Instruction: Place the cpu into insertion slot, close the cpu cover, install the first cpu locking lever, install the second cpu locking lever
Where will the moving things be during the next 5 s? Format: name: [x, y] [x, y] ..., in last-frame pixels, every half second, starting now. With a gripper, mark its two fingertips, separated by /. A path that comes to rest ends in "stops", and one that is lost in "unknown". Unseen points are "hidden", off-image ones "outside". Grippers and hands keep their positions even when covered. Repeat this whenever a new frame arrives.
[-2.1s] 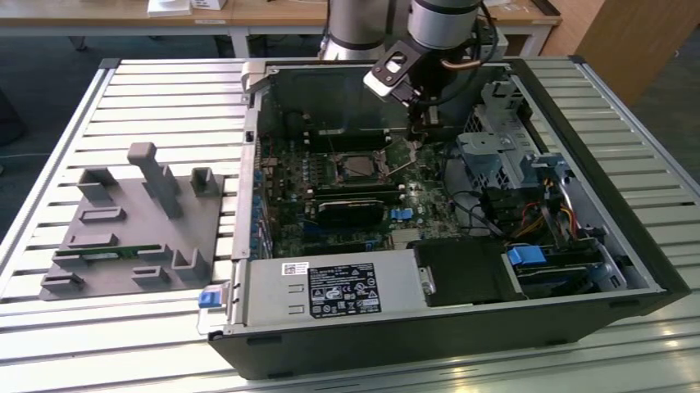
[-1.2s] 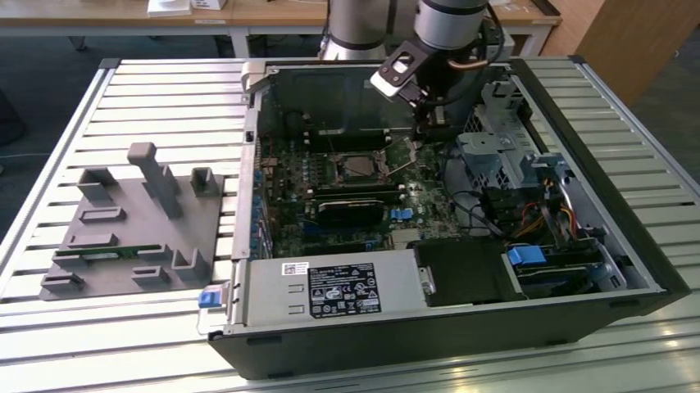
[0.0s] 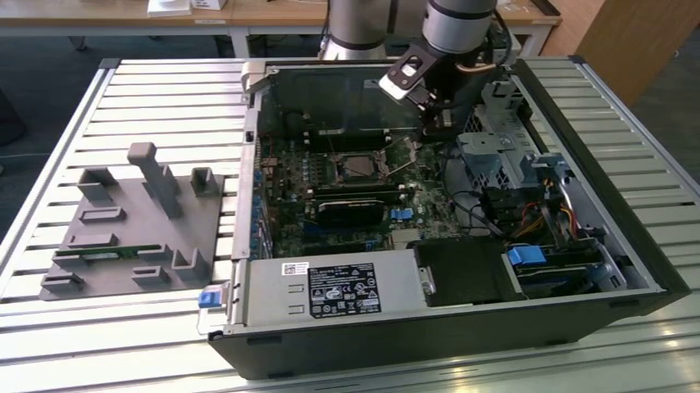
metal cpu locking lever: [404, 165] [404, 165] [404, 165] [404, 165] [402, 164] [399, 163] [396, 161] [391, 160] [386, 158] [382, 158] [380, 159]
gripper: [423, 147]/[423, 147] [424, 149]/[424, 149] [425, 152]/[425, 151] [424, 154]/[424, 154] [421, 155]/[421, 154] [416, 155]/[416, 155] [409, 155]/[409, 155] [401, 156]/[401, 156] [395, 156]/[395, 156] [390, 157]/[390, 156] [386, 157]/[386, 157]

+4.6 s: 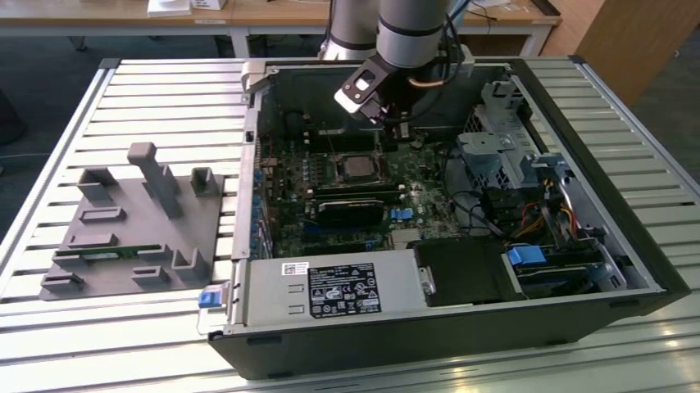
metal cpu locking lever: [382, 158] [380, 159] [378, 160] [376, 160] [376, 161] [374, 162] [371, 164] [369, 167] [366, 169] [364, 172] [362, 175]
gripper: [389, 157]/[389, 156] [385, 157]/[385, 157] [382, 158]/[382, 158] [381, 160]/[381, 160] [381, 161]/[381, 161] [378, 164]/[378, 164] [372, 166]/[372, 166] [369, 168]/[369, 168] [364, 171]/[364, 170] [358, 171]/[358, 171] [353, 172]/[353, 172]

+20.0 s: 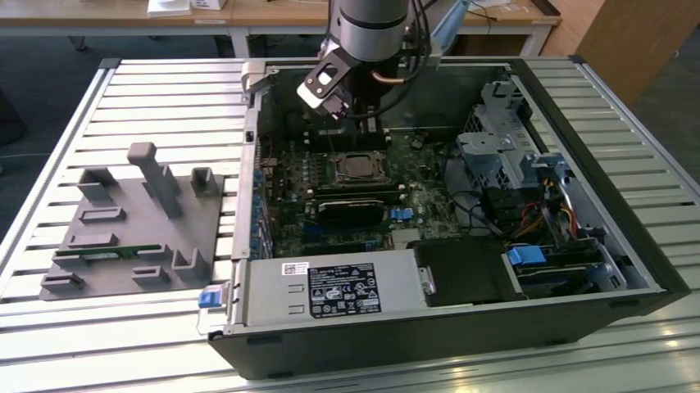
gripper: [362, 150]/[362, 150] [362, 149]/[362, 149] [362, 148]/[362, 148] [362, 148]/[362, 147] [362, 146]/[362, 146] [362, 145]/[362, 144] [362, 143]/[362, 143] [363, 142]/[363, 142] [363, 140]/[363, 140] [363, 136]/[363, 135] [363, 134]/[363, 134]

